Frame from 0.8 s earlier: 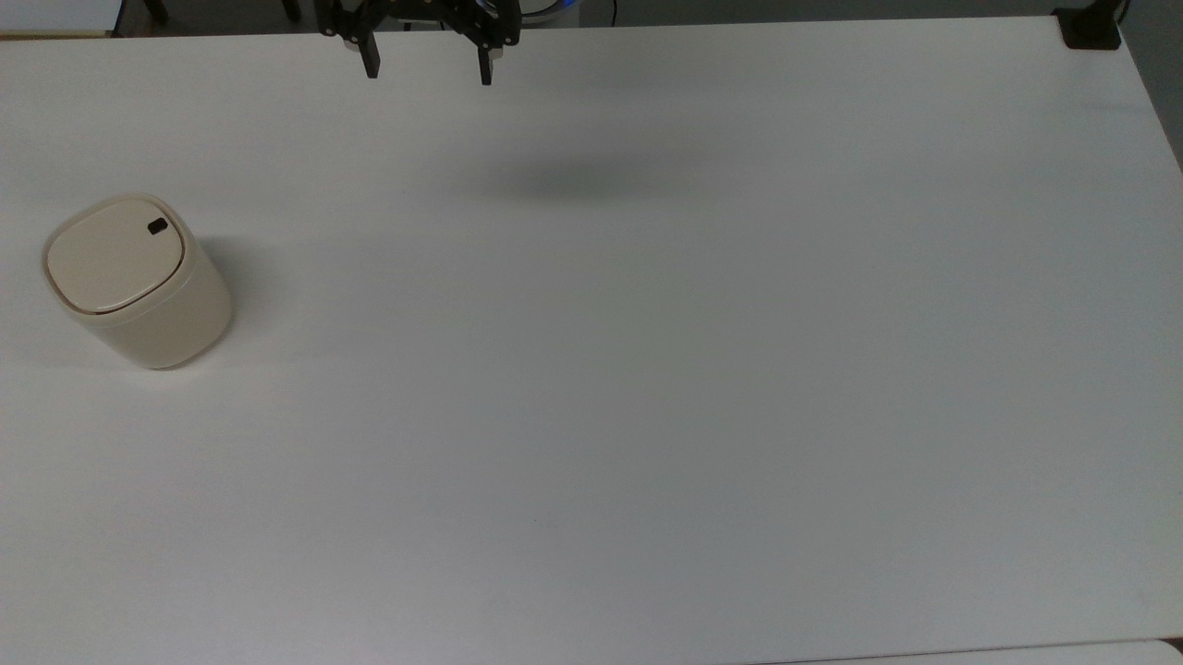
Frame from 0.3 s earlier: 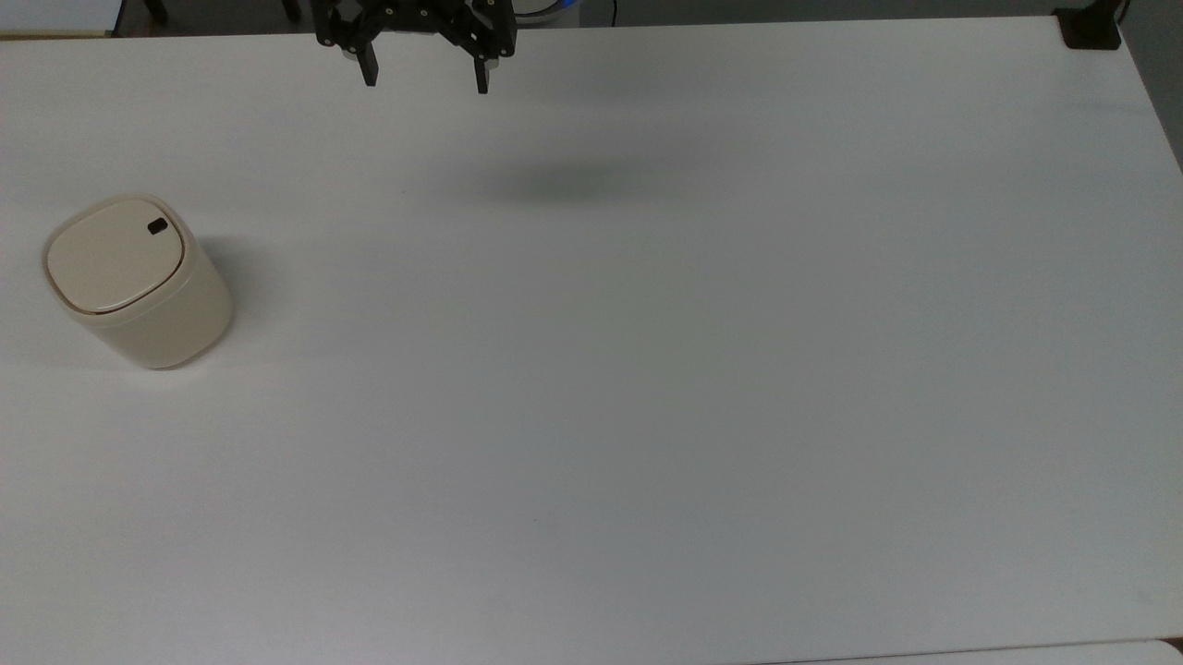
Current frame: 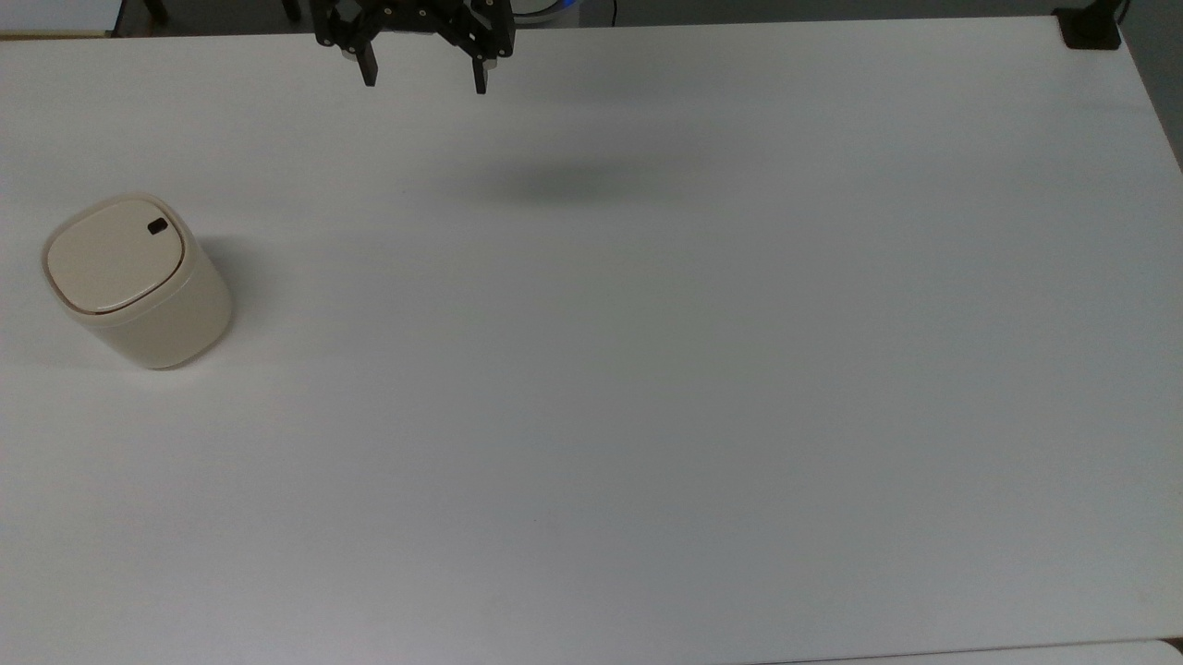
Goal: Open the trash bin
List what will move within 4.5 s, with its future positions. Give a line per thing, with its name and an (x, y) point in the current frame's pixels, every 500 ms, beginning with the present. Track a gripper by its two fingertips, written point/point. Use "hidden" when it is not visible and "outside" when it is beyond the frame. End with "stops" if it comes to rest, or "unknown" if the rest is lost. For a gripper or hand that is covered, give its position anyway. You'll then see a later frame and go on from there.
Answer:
gripper: (376, 76)/(478, 81) (393, 85)/(427, 88) (269, 127)/(272, 128) (120, 146)/(122, 148) (119, 220)/(121, 222) (129, 239)/(131, 241) (124, 238)/(126, 240) (146, 174)/(153, 179) (342, 100)/(414, 112) (400, 64)/(503, 57)

